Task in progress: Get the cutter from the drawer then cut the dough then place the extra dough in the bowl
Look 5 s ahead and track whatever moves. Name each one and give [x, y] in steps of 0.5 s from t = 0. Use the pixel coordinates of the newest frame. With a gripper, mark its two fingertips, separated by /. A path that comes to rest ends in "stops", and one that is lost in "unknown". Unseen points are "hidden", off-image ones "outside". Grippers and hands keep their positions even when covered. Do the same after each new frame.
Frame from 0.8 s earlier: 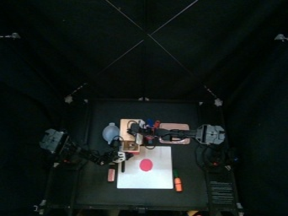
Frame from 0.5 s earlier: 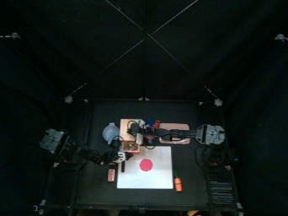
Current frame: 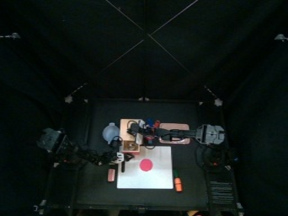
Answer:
left gripper: [134, 156]/[134, 157] [125, 155]/[125, 159] [121, 150]/[121, 153] [119, 148]/[119, 152] [117, 150]/[117, 154] stops
right gripper: [131, 130]/[131, 133] [130, 130]/[130, 133] [129, 132]/[129, 135] [129, 136]/[129, 141] [130, 141]/[130, 147] [130, 142]/[130, 148] [130, 143]/[130, 149] stops

